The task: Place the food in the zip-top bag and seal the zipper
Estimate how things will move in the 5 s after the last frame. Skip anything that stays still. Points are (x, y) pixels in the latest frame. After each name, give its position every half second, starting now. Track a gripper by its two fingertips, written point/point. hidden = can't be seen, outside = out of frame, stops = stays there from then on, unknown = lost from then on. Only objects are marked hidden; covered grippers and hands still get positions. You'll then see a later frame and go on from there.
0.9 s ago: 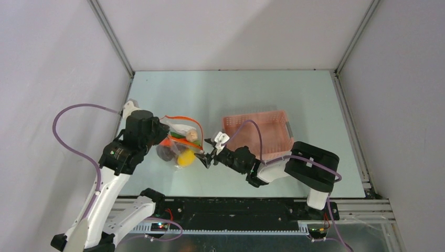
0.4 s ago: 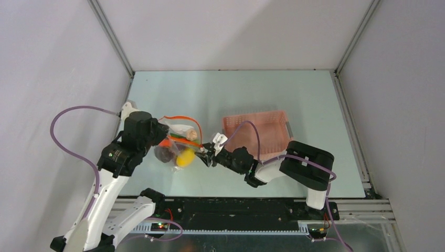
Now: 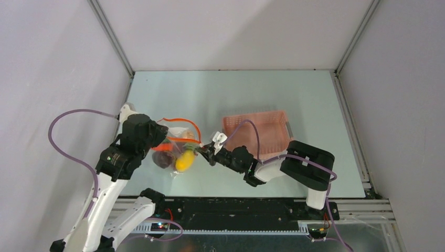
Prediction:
clear zip-top bag with orange zipper and toy food: (177, 145) (188, 144) (200, 156) (214, 152) (221, 153) (222, 153) (222, 153) (222, 154) (223, 155) (224, 157) (225, 159)
left gripper: (168, 128)/(167, 131) (163, 127)/(163, 130) (157, 108)/(180, 125) (196, 96)/(210, 109) (234, 95)/(238, 120) (242, 115)/(244, 133) (247, 131)/(248, 142) (249, 138)/(248, 145) (247, 143)/(245, 146) (239, 145)/(237, 147) (226, 147)/(224, 149)
right gripper: (199, 146)/(197, 150) (206, 145)/(204, 148) (224, 159)/(222, 162) (240, 145)/(238, 147) (248, 142)/(246, 145) (248, 142)/(246, 145) (248, 143)/(246, 146) (248, 144)/(246, 147) (248, 145)/(247, 147) (249, 145)/(247, 148) (253, 145)/(252, 147)

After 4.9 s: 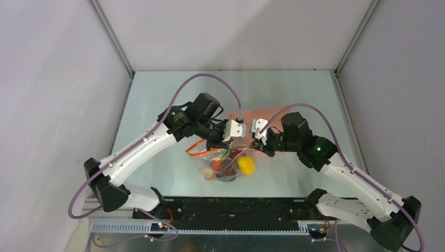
clear zip-top bag with orange zipper and toy food: (224, 159) (230, 161) (237, 160) (243, 158) (244, 156) (244, 156) (259, 138) (309, 112) (340, 113) (321, 108) (315, 108)
left gripper: (229, 147)/(227, 149) (218, 145)/(216, 148) (217, 143)/(216, 146) (218, 135)/(216, 145) (217, 122)/(212, 146) (202, 92)/(212, 121) (188, 70)/(205, 79) (187, 76)/(204, 80) (192, 86)/(206, 94) (187, 87)/(200, 95) (184, 95)/(198, 104)
right gripper: (251, 145)/(250, 148) (260, 144)/(259, 147) (269, 143)/(268, 146) (274, 143)/(273, 146) (273, 144)/(272, 147) (269, 141)/(268, 143) (283, 119)/(282, 121) (323, 87)/(322, 90) (338, 87)/(340, 88) (293, 85)/(306, 84) (307, 88)/(319, 95)

